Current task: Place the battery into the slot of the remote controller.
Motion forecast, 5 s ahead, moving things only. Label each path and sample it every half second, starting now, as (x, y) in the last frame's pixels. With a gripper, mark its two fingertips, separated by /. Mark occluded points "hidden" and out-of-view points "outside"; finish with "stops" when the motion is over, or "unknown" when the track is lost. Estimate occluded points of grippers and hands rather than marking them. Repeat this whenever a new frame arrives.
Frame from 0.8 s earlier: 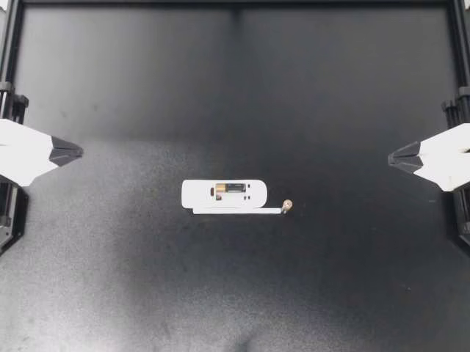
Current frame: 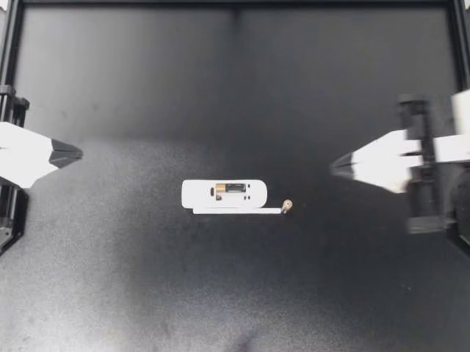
black and copper battery: (286, 207) (286, 207) (286, 207) (286, 207) (286, 207) (286, 207) (277, 206) (267, 202) (254, 191) (246, 191) (238, 191)
robot's left gripper: (67, 151)/(67, 151) (73, 154)/(73, 154) (76, 156)/(76, 156) (77, 157)/(77, 157) (77, 157)/(77, 157) (77, 157)/(77, 157) (78, 159)/(78, 159) (126, 175)/(126, 175) (165, 183)/(165, 183) (180, 188)/(180, 188) (187, 188)/(187, 188)
robot's right gripper: (342, 166)/(342, 166) (312, 180)/(312, 180) (297, 206)/(297, 177) (293, 216)/(293, 179) (293, 217)/(293, 183) (292, 213)/(292, 190) (292, 207)/(292, 197) (279, 202)/(279, 192) (266, 194)/(267, 183) (258, 192)/(258, 182) (251, 194)/(252, 184)

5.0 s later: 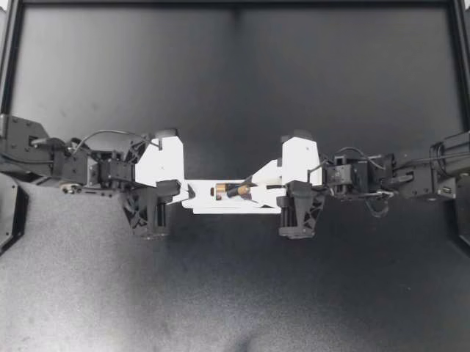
black and copper battery: (238, 191) (235, 194) (232, 196) stops
robot's left gripper: (187, 188)/(187, 188) (190, 190)/(190, 190) (190, 190)/(190, 190) (190, 190)/(190, 190) (189, 190)/(189, 190) (189, 190)/(189, 190) (188, 190)/(188, 190) (188, 190)/(188, 190) (188, 190)/(188, 190) (213, 180)/(213, 181) (233, 183)/(233, 183)
robot's right gripper: (251, 194)/(252, 184) (251, 196)/(251, 186) (247, 199)/(248, 189) (247, 209)/(248, 179) (250, 189)/(259, 176) (267, 187)/(268, 187) (259, 190)/(260, 190) (252, 193)/(254, 193) (253, 195)/(254, 195) (264, 184)/(265, 184) (276, 180)/(277, 179)

